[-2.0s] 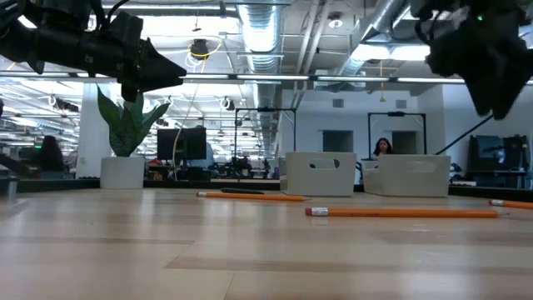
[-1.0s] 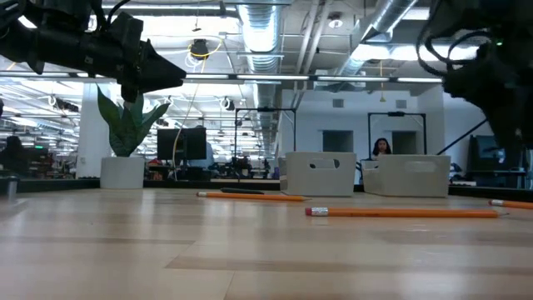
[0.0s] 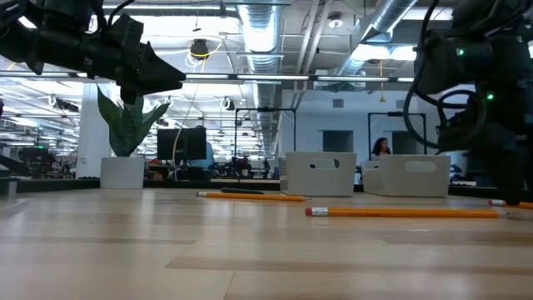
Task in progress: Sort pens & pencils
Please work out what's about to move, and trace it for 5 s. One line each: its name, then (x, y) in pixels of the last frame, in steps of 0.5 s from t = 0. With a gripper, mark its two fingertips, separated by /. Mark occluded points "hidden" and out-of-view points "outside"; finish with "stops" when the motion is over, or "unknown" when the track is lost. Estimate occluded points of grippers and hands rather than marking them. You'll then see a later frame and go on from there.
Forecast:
orange pencil: (526, 205) (526, 205) (525, 205) (521, 206) (518, 206) (517, 207) (518, 207) (518, 207) (518, 207) (517, 207) (510, 198)
robot's right gripper: (517, 205)/outside (521, 213)/outside (519, 214)/outside (515, 214)/outside (518, 214)/(530, 213) (517, 214)/(528, 213) (516, 213)/(527, 213) (518, 213)/(524, 213) (517, 213)/(524, 213) (511, 209)/(517, 209) (488, 197)/(494, 198)

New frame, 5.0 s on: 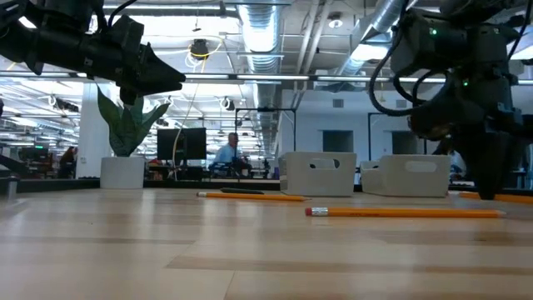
orange pencil: (510, 198) (470, 169) (380, 140) (328, 118) (320, 109) (321, 137) hidden hidden hidden hidden hidden
white plastic bin: (318, 174) (318, 174) (318, 174) (318, 174) (318, 174) (318, 174) (326, 173) (332, 173) stops
robot's left gripper: (182, 85)/(184, 79) (182, 85)/(184, 79) (182, 85)/(184, 79) (180, 87)/(183, 81) (174, 91)/(179, 86) stops
robot's right gripper: (488, 197)/(494, 198) (423, 165)/(428, 167) (340, 126)/(344, 130) (307, 97)/(310, 100) (308, 82)/(310, 84) (305, 121)/(307, 122) (308, 158)/(310, 159) (309, 165)/(311, 166) stops

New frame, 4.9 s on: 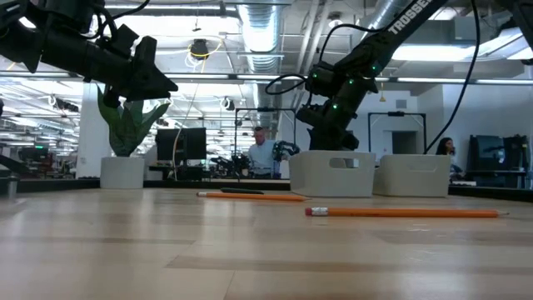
robot's left gripper: (171, 94)/(177, 89) (171, 94)/(177, 89) (171, 94)/(177, 89) (171, 95)/(177, 90) (169, 100)/(176, 95) (170, 100)/(176, 94) (170, 99)/(176, 94) (172, 98)/(178, 94) (174, 98)/(179, 94) (172, 104)/(177, 101) (169, 110)/(174, 107)
robot's right gripper: (308, 164)/(312, 166) (308, 164)/(315, 167) (318, 166)/(327, 168) (327, 167)/(337, 168) (328, 166)/(338, 167) (308, 126)/(317, 131) (293, 70)/(298, 80) (293, 47)/(294, 59) (341, 54)/(335, 67) (378, 143)/(367, 149) (408, 195)/(392, 197)

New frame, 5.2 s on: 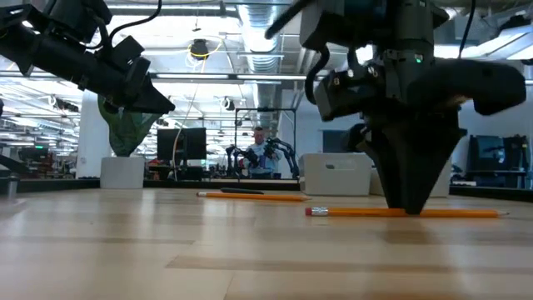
orange pencil: (406, 212) (406, 212) (406, 212) (404, 212) (399, 211) (394, 210) (374, 198) (331, 165) (304, 125) (309, 109) (325, 117)
robot's right gripper: (418, 211)/(401, 211) (399, 214)/(386, 211) (395, 213)/(385, 211) (391, 213)/(384, 211) (390, 213)/(384, 211) (388, 213)/(383, 211) (371, 208)/(368, 207) (316, 162)/(315, 162) (280, 116)/(282, 117) (300, 108)/(303, 109) (318, 118)/(321, 118)

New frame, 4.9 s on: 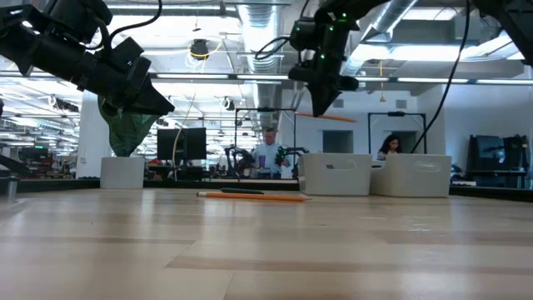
robot's right gripper: (316, 117)/(319, 117) (314, 119)/(317, 119) (326, 149)/(330, 149) (326, 158)/(329, 158) (317, 157)/(320, 157) (317, 162)/(320, 162) (332, 177)/(335, 176) stops

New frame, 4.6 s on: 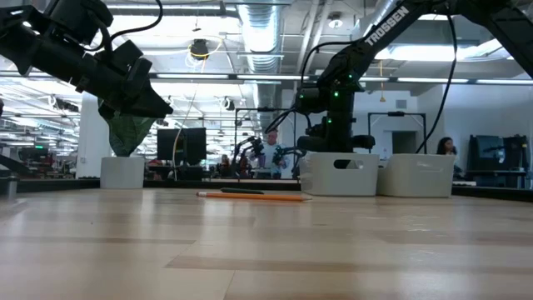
robot's right gripper: (332, 181)/(336, 181) (330, 181)/(334, 180) (326, 180)/(330, 179) (323, 180)/(327, 179) (323, 180)/(327, 179) (321, 180)/(329, 179) (319, 177)/(333, 175) (318, 169)/(333, 167) (295, 127)/(309, 127) (266, 87)/(277, 90) (234, 59)/(245, 65)

